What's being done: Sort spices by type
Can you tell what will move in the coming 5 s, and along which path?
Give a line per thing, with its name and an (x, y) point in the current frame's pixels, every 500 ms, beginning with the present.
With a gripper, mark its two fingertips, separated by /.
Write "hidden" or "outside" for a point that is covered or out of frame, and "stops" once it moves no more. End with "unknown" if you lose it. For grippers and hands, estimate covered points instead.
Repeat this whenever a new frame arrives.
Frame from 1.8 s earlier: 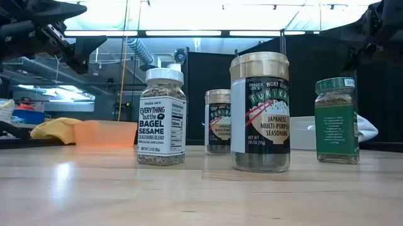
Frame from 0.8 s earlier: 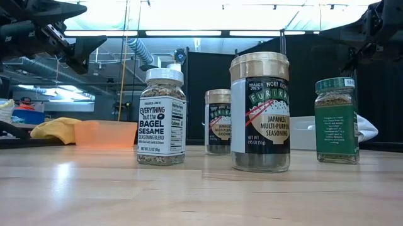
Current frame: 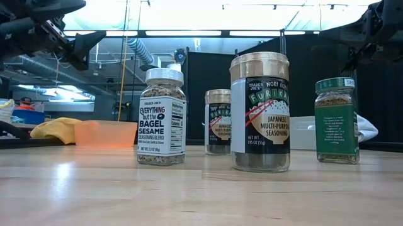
robot's left gripper: (105, 31)/(84, 3) (104, 27)/outside (99, 7)/outside (102, 15)/outside (101, 20)/outside outside (186, 42)/(184, 22) (187, 91)/(182, 81) (171, 104)/(164, 101) (175, 115)/(163, 112) (172, 131)/(165, 132)
robot's right gripper: (321, 38)/(315, 52) (321, 38)/(315, 52) (320, 39)/(315, 53) (320, 34)/(315, 49) outside/(328, 19) outside/(334, 11) outside/(329, 17) (333, 1)/(324, 25) (333, 1)/(323, 26) (331, 4)/(322, 28) (330, 5)/(322, 29)

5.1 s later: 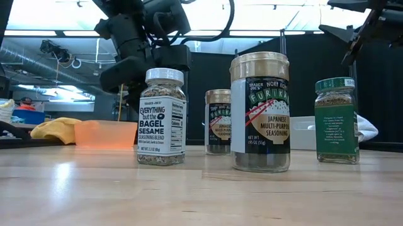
white-lidded bagel seasoning jar: hidden hidden (117, 83) (107, 102) (100, 118) (99, 125) stops
robot's left gripper: (172, 131)/(165, 132) (162, 100)/(165, 97) (108, 90)/(118, 91) (95, 111)/(106, 112) (93, 126)/(104, 127) (88, 127)/(110, 130) (102, 108)/(122, 111) (167, 58)/(172, 42) (177, 21)/outside (182, 47)/(171, 18) (178, 60)/(160, 35)
robot's right gripper: (330, 5)/(322, 29) (329, 7)/(321, 31) (327, 11)/(320, 34) (326, 14)/(320, 36) (325, 17)/(319, 39) (325, 17)/(319, 39) (325, 17)/(319, 39) (325, 17)/(319, 39) (325, 17)/(319, 39) (324, 19)/(319, 41) (322, 22)/(318, 43)

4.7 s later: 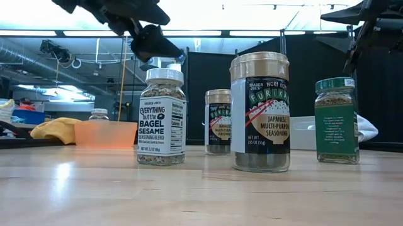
white-lidded bagel seasoning jar: (162, 117) (162, 117) (161, 117) (153, 98) (138, 79) (108, 84) (109, 110) (111, 117) (113, 124) stops
robot's left gripper: (180, 51)/(167, 20) (181, 82)/(164, 65) (185, 110)/(169, 98) (183, 101)/(178, 91) (136, 76)/(144, 71) (106, 84)/(118, 84) (102, 109)/(114, 108) (95, 113)/(113, 112) (118, 101)/(135, 98) (143, 57)/(157, 51) (145, 56)/(158, 49)
robot's right gripper: (323, 19)/(319, 41) (322, 23)/(317, 45) (321, 24)/(317, 45) (322, 24)/(317, 45) (322, 23)/(317, 45) (321, 26)/(318, 47) (321, 26)/(318, 47) (321, 26)/(318, 47) (320, 25)/(316, 47) (307, 38)/(299, 58) (323, 53)/(306, 74)

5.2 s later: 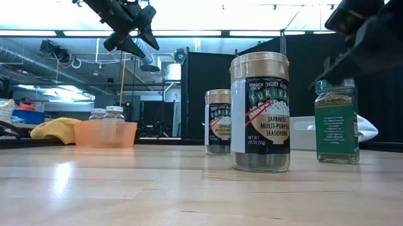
green spice jar: (337, 121) (332, 119) (321, 108) (305, 81) (304, 83) (305, 101) (305, 120) (305, 124) (305, 127) stops
robot's right gripper: (325, 81)/(309, 96) (324, 115)/(311, 123) (305, 95)/(303, 108) (287, 65)/(293, 76) (293, 75)/(304, 81) (300, 99)/(314, 101) (297, 112)/(312, 113) (297, 127)/(313, 128) (292, 120)/(310, 122) (275, 69)/(285, 77) (262, 57)/(262, 71)

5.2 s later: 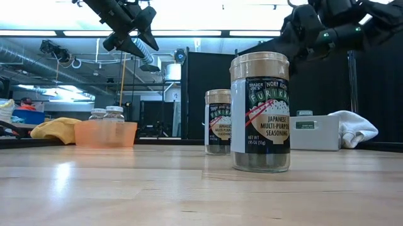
green spice jar: hidden hidden hidden hidden hidden hidden (303, 82) (314, 104) (313, 112) (313, 121) (311, 126)
robot's left gripper: (144, 57)/(158, 49) (142, 63)/(156, 56) stops
robot's right gripper: (256, 55)/(255, 70) (252, 71)/(251, 82) (254, 109)/(253, 116) (257, 136)/(258, 139) (253, 135)/(260, 138) (246, 85)/(257, 90) (294, 92)/(309, 93) (303, 112)/(320, 111) (314, 126)/(332, 126) (309, 126)/(329, 127) (305, 125)/(324, 126)

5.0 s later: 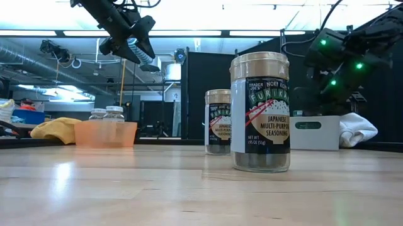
furikake jar with beige lid: (219, 122) (219, 122) (219, 122) (219, 122) (219, 122) (220, 122) (221, 121) (221, 124) (224, 134) (226, 138) (224, 138)
robot's left gripper: (140, 63)/(154, 57) (140, 63)/(154, 57) (141, 63)/(155, 57) (180, 38)/(181, 19) (219, 50)/(219, 30) (227, 89)/(232, 79) (225, 96)/(231, 89) (222, 100)/(229, 96) (220, 102)/(227, 98) (207, 113)/(215, 110) (199, 124)/(217, 104)
robot's right gripper: (305, 125)/(324, 126) (295, 109)/(314, 111) (267, 26)/(275, 40) outside/(258, 18) outside/(263, 9) outside/(263, 15) outside/(263, 15) outside/(263, 16) (263, 2)/(264, 23) (266, 30)/(271, 48) (263, 81)/(272, 93)

